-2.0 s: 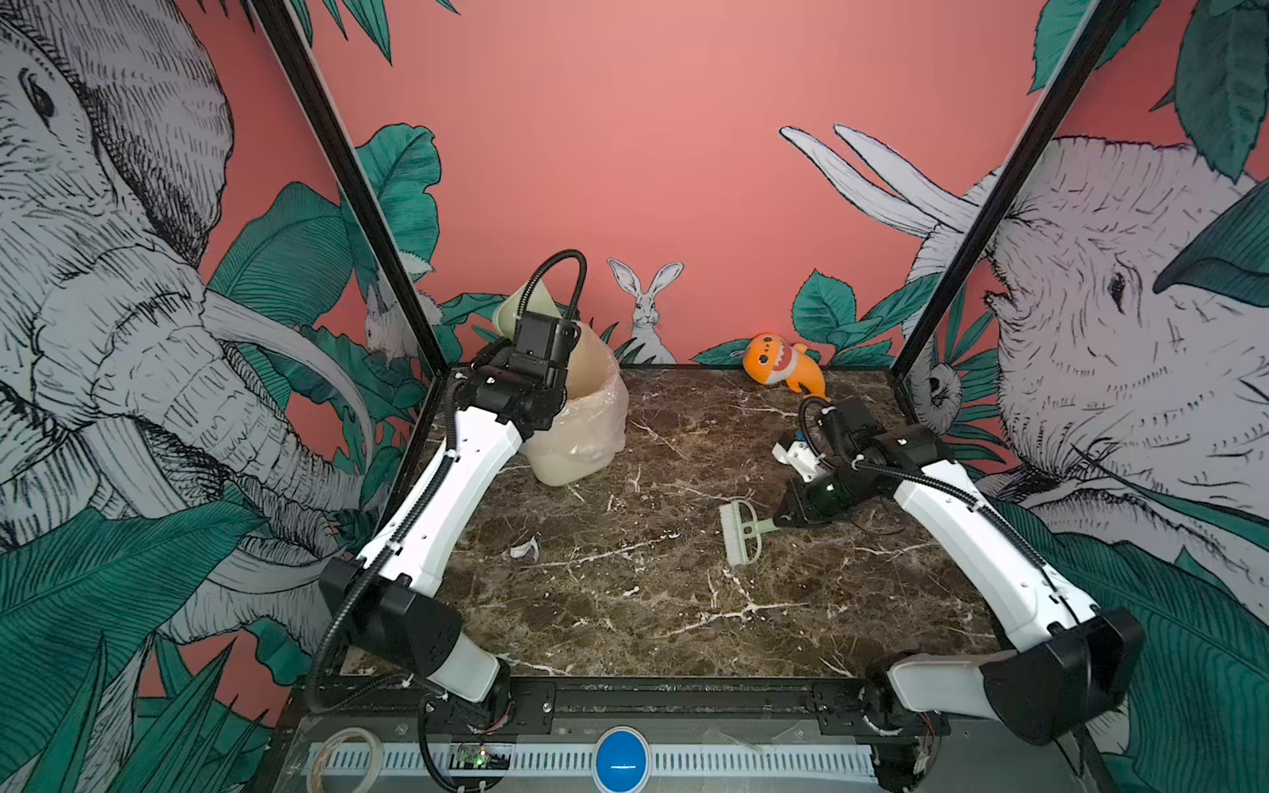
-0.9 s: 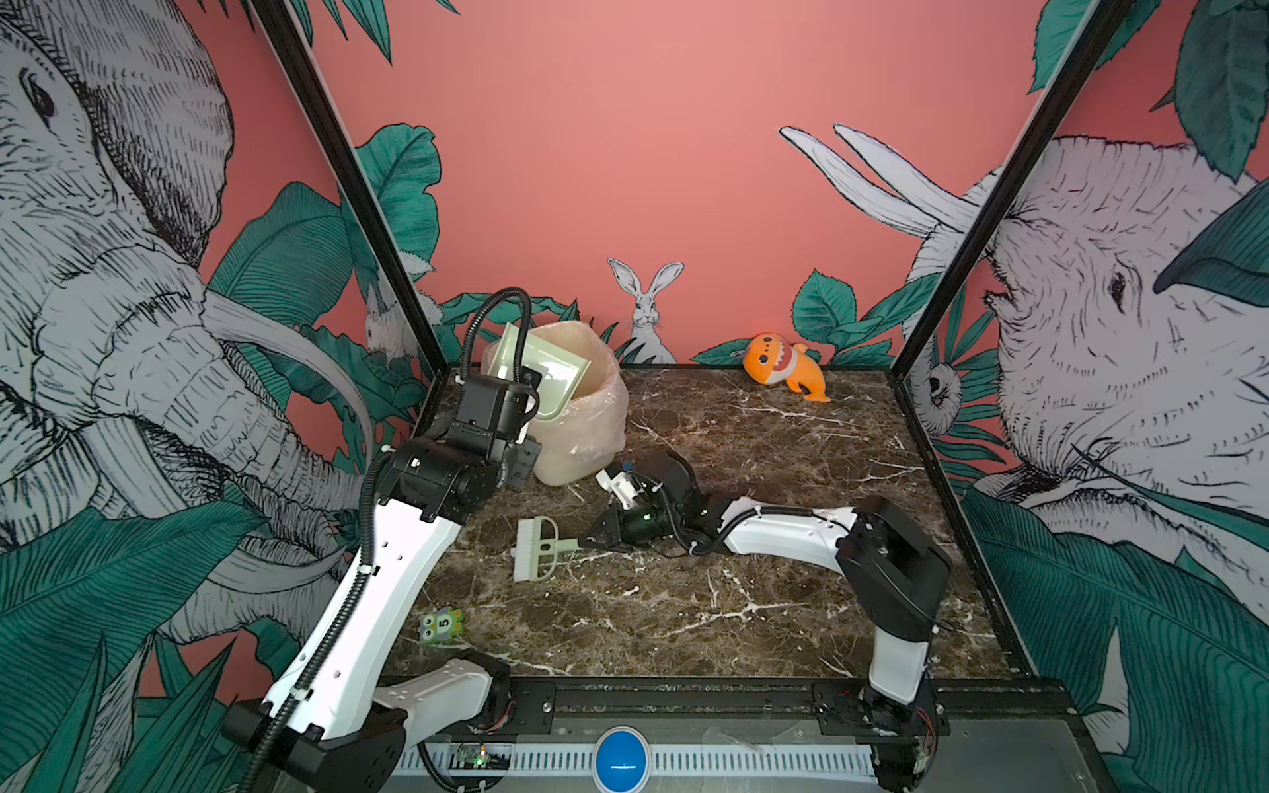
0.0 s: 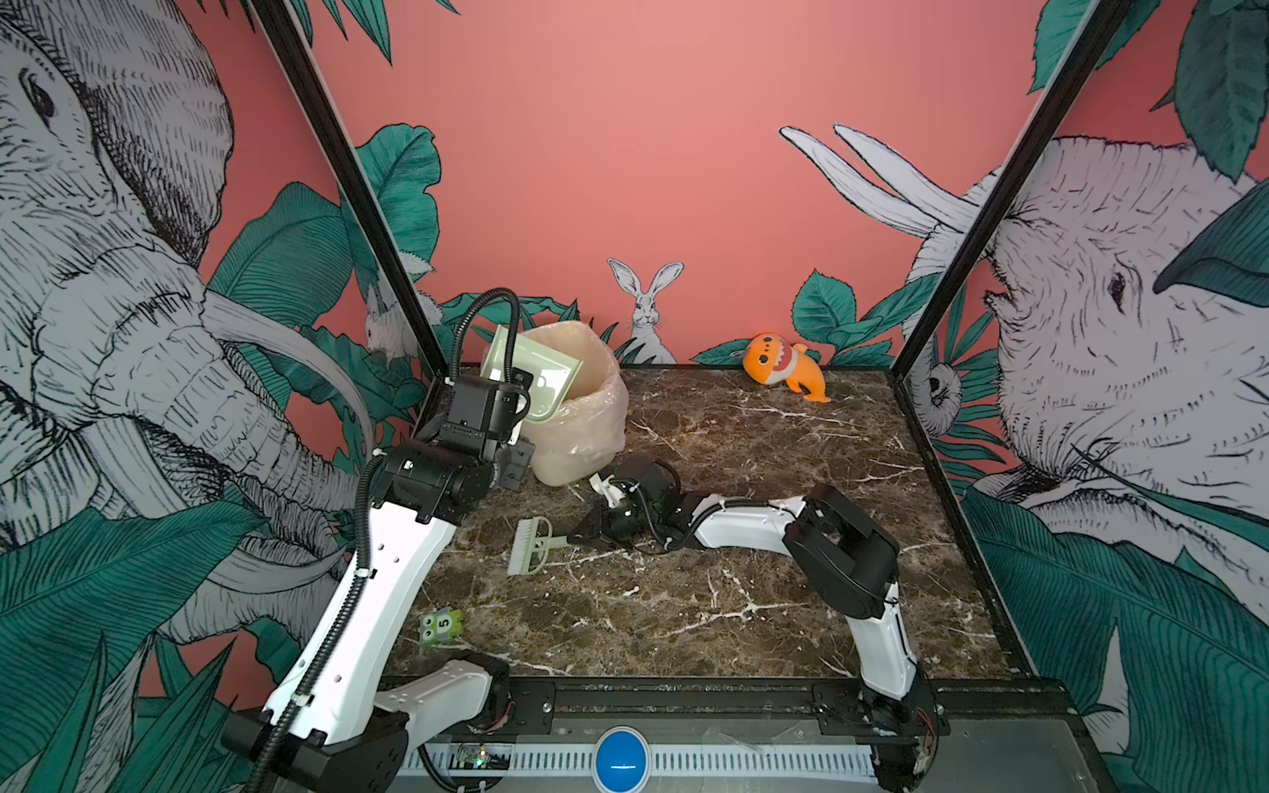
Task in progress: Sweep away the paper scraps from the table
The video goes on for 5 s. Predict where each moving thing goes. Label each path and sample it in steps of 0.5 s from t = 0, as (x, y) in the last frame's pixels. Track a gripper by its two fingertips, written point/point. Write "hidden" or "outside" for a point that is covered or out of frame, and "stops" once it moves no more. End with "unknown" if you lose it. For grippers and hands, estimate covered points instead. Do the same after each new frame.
green dustpan: (527, 373) (533, 377) (541, 381) (548, 388) (566, 399) (609, 438) (670, 527) (682, 569) (668, 605) (676, 613) (682, 613)
green hand brush: (537, 545) (638, 525) (623, 531) (631, 551) (694, 563) (730, 546) (763, 545) (765, 549) (755, 547) (744, 551) (744, 550)
white paper scrap: (535, 553) (621, 555) (621, 555) (635, 564) (695, 577) (714, 575) (716, 575) hidden (716, 575) stops
robot's left gripper: (495, 442)/(504, 445) (500, 443)/(508, 446) (510, 446)/(518, 449) (514, 452)/(522, 455) (532, 459)/(540, 462) (564, 489)/(571, 494) (614, 565)/(619, 571) (624, 602)/(630, 609) (609, 629)/(614, 636) (619, 633)/(623, 640) (625, 630)/(630, 637)
robot's right gripper: (570, 540)/(571, 540) (665, 526)/(665, 527) (650, 525)/(651, 526) (655, 542)/(655, 542) (720, 554)/(721, 554) (754, 536)/(755, 536) (779, 537)/(780, 537) (778, 540)/(779, 539) (769, 537)/(770, 537) (757, 532)/(758, 532) (756, 527)/(757, 527)

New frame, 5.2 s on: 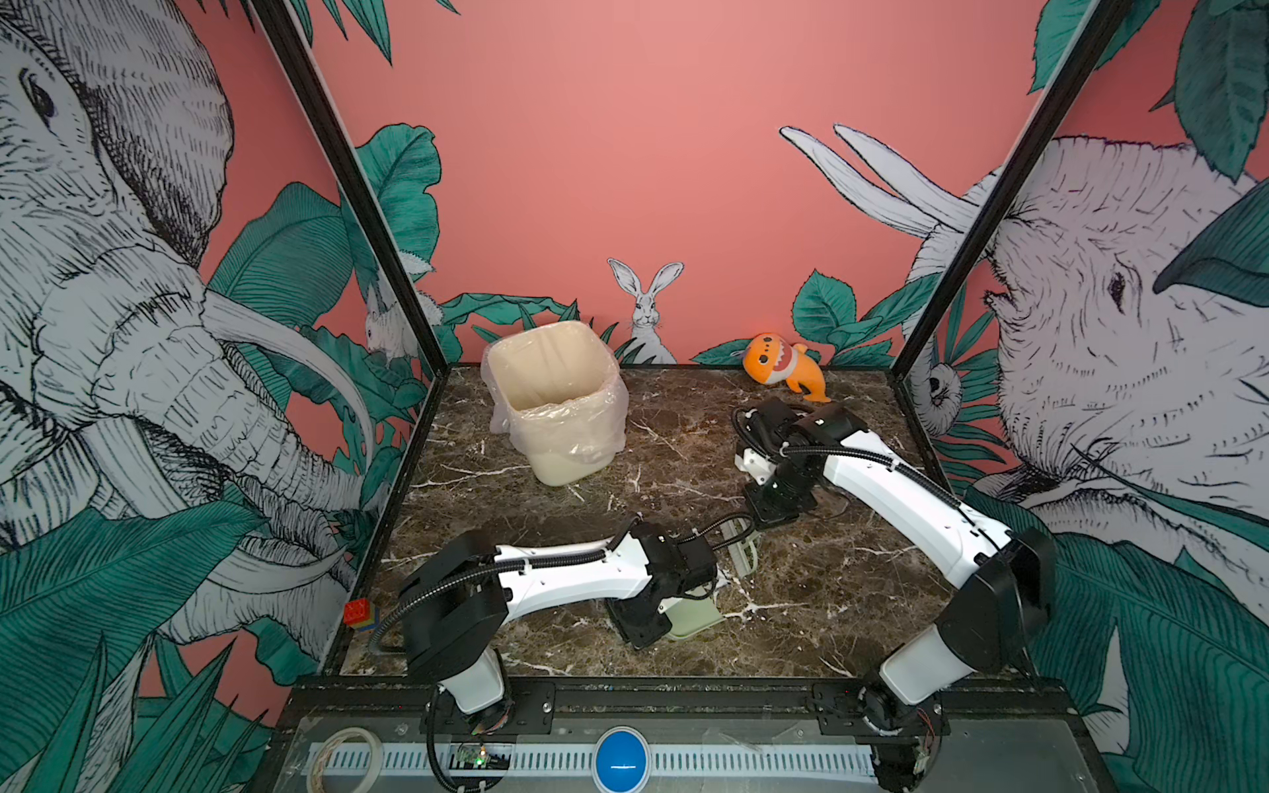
green dustpan: (684, 613) (686, 611) (687, 611) (689, 611) (689, 610) (689, 607) (691, 607) (692, 607) (693, 605) (695, 601) (695, 571)
green hand brush: (744, 549) (746, 549) (748, 546) (750, 543) (750, 542) (737, 547) (738, 556) (746, 568) (729, 577) (755, 561) (769, 546)
white paper scrap: (720, 577) (720, 577) (720, 577) (720, 577) (720, 577) (715, 585) (707, 598) (698, 601) (684, 602) (684, 601) (685, 573)
robot's left gripper: (627, 629)/(632, 636) (630, 627)/(634, 634) (637, 624)/(641, 631) (634, 626)/(638, 634) (632, 625)/(637, 632) (632, 624)/(636, 631) (633, 626)/(637, 633) (634, 626)/(639, 633) (634, 626)/(639, 633) (635, 624)/(639, 631) (641, 598)/(645, 605)
robot's right gripper: (756, 527)/(757, 527) (757, 526)/(758, 526) (772, 529)/(773, 529) (772, 527)/(773, 527) (768, 529)/(769, 529) (758, 543)/(759, 543) (764, 544)/(765, 545) (767, 568)/(767, 568) (743, 563)/(744, 563) (775, 555)/(776, 555) (797, 543)/(798, 543)

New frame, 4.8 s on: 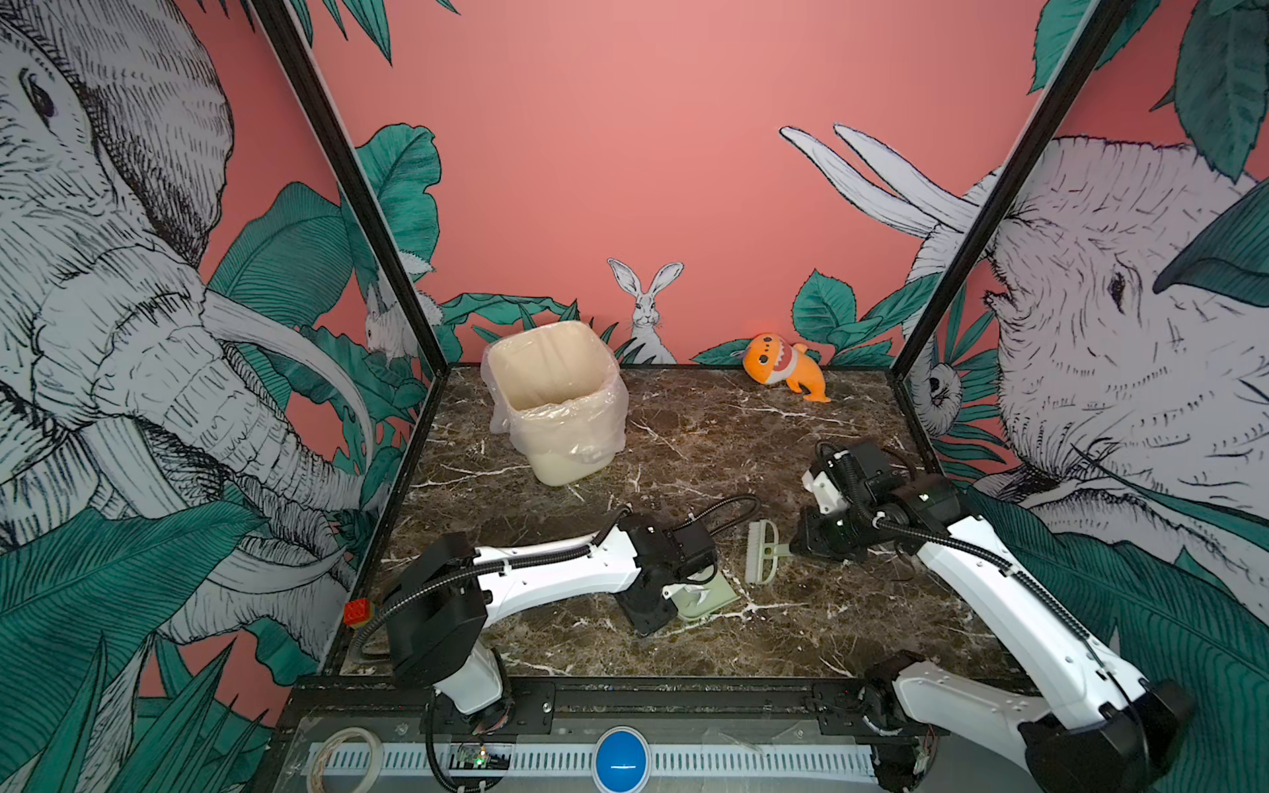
green dustpan: (698, 593) (690, 539) (617, 466) (546, 403) (540, 372) (556, 353) (588, 351) (621, 350) (660, 414) (680, 500) (682, 523)
green hand brush: (769, 551) (769, 539) (755, 531) (749, 533) (746, 534) (745, 533) (753, 520) (761, 507) (763, 497) (760, 505) (744, 515)
white paper scrap: (688, 593) (680, 543) (611, 486) (543, 420) hidden hidden hidden hidden hidden hidden hidden
robot's left gripper: (639, 612)/(643, 619) (631, 573)/(636, 580) (564, 523)/(572, 528) (506, 469)/(515, 470) (474, 420)/(482, 423) (469, 392)/(474, 399) (479, 363)/(482, 370) (481, 337)/(486, 344) (615, 461)/(621, 467) (629, 543)/(634, 548) (637, 560)/(643, 565)
robot's right gripper: (792, 547)/(793, 548) (794, 537)/(795, 537) (783, 529)/(784, 529) (779, 530)/(780, 530) (775, 532)/(775, 532) (775, 532)/(775, 532) (775, 533)/(776, 533) (782, 529)/(783, 529) (790, 496)/(791, 497) (788, 511)/(789, 511) (786, 524)/(803, 539)

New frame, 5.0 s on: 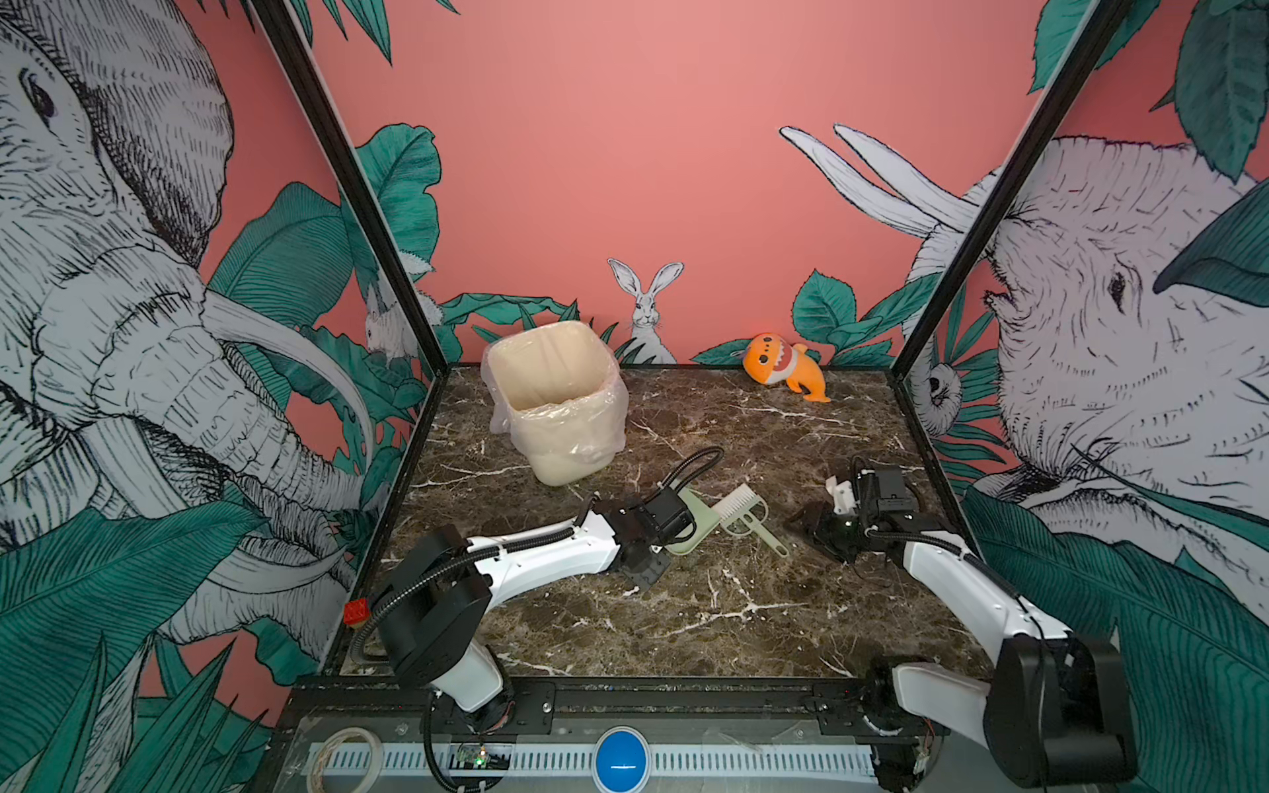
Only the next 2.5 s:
robot's left gripper: (637, 560)/(643, 565) (631, 562)/(647, 573) (599, 523)/(640, 547) (500, 482)/(550, 489) (485, 478)/(533, 480) (481, 468)/(528, 467)
robot's right gripper: (786, 524)/(803, 539) (794, 523)/(821, 542) (800, 492)/(842, 507) (817, 487)/(866, 488) (810, 480)/(857, 478) (808, 481)/(856, 478)

